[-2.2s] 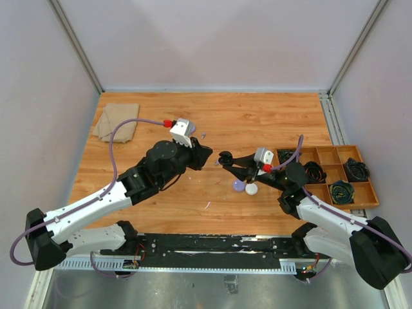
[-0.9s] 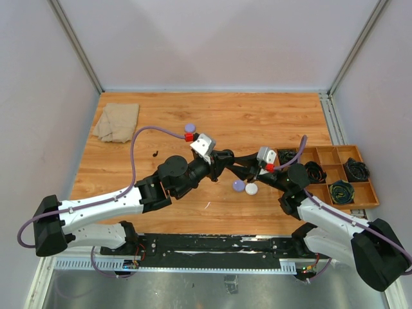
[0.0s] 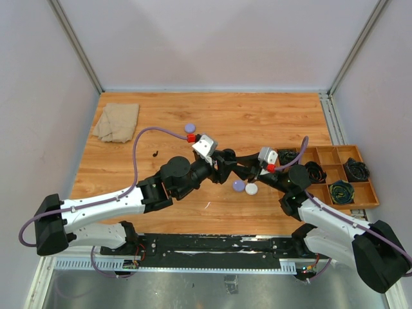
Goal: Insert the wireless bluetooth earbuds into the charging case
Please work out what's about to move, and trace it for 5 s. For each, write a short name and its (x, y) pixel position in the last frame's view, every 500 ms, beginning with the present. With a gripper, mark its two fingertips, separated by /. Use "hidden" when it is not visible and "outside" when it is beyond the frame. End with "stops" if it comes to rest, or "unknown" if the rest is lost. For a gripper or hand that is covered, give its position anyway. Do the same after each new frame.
robot's left gripper: (225, 152)/(237, 162) (214, 147)/(232, 157) (182, 142)/(202, 144) (155, 146)/(175, 142) (149, 148)/(165, 144) (154, 149)/(165, 146) (156, 151)/(168, 149) (159, 160)/(170, 158) (156, 166)/(168, 164) (148, 159)/(158, 157) (151, 158)/(158, 157)

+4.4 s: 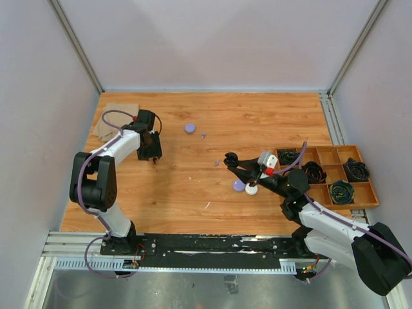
black earbud: (154, 160) (154, 160) (154, 160) (159, 163) (168, 169) (177, 174) stops
robot's left gripper: (148, 160)/(158, 157) (150, 158)/(158, 157) (152, 160)/(158, 158) (161, 160)/(165, 160) (177, 171)/(182, 173) (171, 175)/(179, 177) (165, 178)/(176, 180) (174, 167)/(184, 170) (174, 171)/(182, 174) stops

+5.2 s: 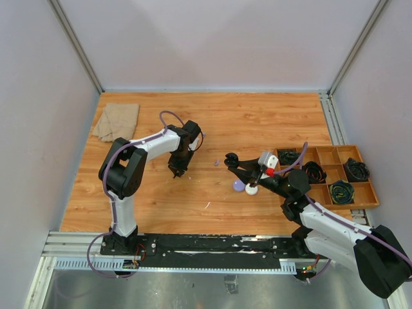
robot's left gripper: (176, 174)/(180, 176) (177, 172)/(181, 173) (189, 158)/(193, 159) (203, 145)/(207, 146) (213, 143)/(216, 145) (224, 148)/(227, 150) (230, 152)/(232, 155) (228, 152)/(231, 155) (228, 153)/(231, 155) (227, 153)/(232, 157) (222, 151)/(231, 159)

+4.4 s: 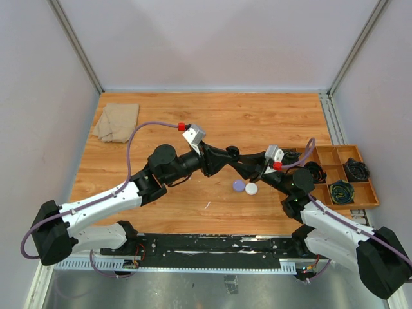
black charging case: (233, 153) (233, 153) (234, 152) (234, 152) (233, 153) (227, 154) (223, 157) (223, 162) (224, 161) (239, 166) (249, 172)
robot's left gripper: (227, 153)/(232, 157) (223, 151)/(232, 159) (219, 149)/(232, 159) (214, 147)/(228, 155) (208, 146)/(222, 154) (209, 147)/(220, 156) (220, 154)/(227, 160) (222, 152)/(226, 160) (207, 144)/(218, 150) (168, 137)/(190, 141) (151, 145)/(175, 148)
robot's right gripper: (228, 160)/(231, 155) (229, 159)/(232, 155) (230, 159)/(232, 154) (230, 159)/(233, 154) (230, 159)/(233, 154) (223, 163)/(225, 158) (220, 165)/(222, 160) (219, 167)/(221, 162) (220, 166)/(222, 162) (239, 168)/(242, 166) (248, 176)/(252, 175)

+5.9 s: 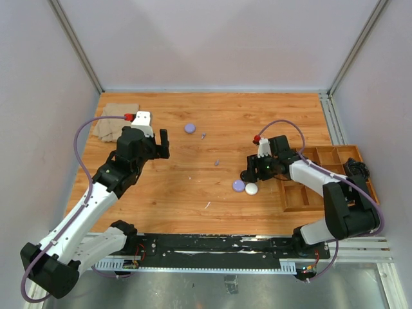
purple charging case: (190, 128) (190, 128) (190, 128) (190, 128) (190, 128) hidden hidden (191, 140) (206, 157) (213, 167) (213, 167)
robot's left gripper: (144, 140)/(168, 141) (149, 141)/(172, 143) (162, 134)/(185, 133) (171, 124)/(191, 125) (179, 121)/(195, 128) (184, 125)/(194, 131) (184, 130)/(192, 135) (185, 139)/(194, 143) (201, 156)/(210, 162) (210, 164)/(218, 174) (211, 163)/(219, 173)
robot's right gripper: (245, 179)/(255, 176) (251, 167)/(270, 161) (262, 164)/(284, 161) (262, 165)/(284, 160) (261, 166)/(282, 161) (260, 166)/(281, 160) (258, 167)/(279, 161) (253, 168)/(271, 160) (241, 165)/(256, 157) (225, 166)/(237, 158) (215, 169)/(223, 163)

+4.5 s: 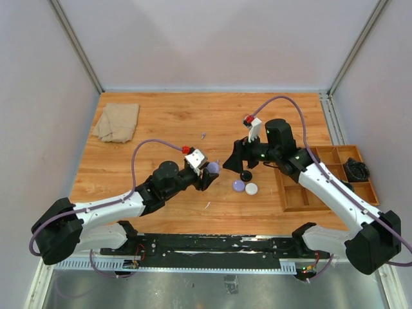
purple charging case: (213, 167) (213, 167) (212, 166) (213, 165) (217, 163) (218, 163) (216, 166) (212, 171) (209, 173) stops
robot's left gripper: (210, 164)/(219, 174) (211, 163)/(219, 173) (211, 163)/(219, 173) (204, 158)/(220, 176) (192, 153)/(209, 167) (192, 158)/(206, 171) (202, 162)/(209, 180) (208, 168)/(210, 181) (210, 172)/(211, 179) stops
robot's right gripper: (224, 165)/(235, 158) (215, 169)/(222, 164) (214, 169)/(217, 166) (214, 168)/(217, 166) (220, 162)/(222, 159) (222, 165)/(224, 161) (219, 168)/(220, 164) (216, 173)/(216, 167) (213, 176)/(213, 171) (212, 177)/(212, 172) (210, 180)/(209, 168)

